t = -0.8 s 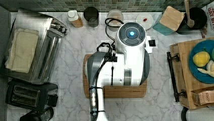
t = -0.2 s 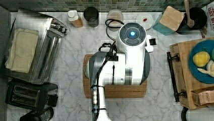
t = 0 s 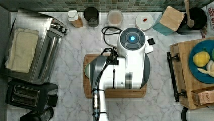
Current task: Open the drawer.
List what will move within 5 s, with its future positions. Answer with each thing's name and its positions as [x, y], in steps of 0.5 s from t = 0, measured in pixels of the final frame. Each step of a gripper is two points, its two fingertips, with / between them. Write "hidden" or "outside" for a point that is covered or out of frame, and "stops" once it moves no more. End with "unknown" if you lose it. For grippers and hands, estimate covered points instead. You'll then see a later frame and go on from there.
gripper: [135, 62]/[120, 55] [141, 67]/[124, 67] [150, 66]/[134, 67] [169, 73]/[153, 74] [179, 76]/[162, 77] [178, 72]/[162, 74] [176, 72]/[162, 74] [181, 73]/[166, 73] [176, 72]/[162, 72] [176, 72]/[161, 72] [175, 73]/[161, 75]

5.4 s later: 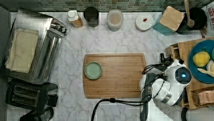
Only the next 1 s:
wooden drawer with black handle: [193, 74] [181, 76] [166, 79]
gripper: [169, 75]/[155, 77] [155, 76]/[142, 77] [139, 78]/[125, 78]

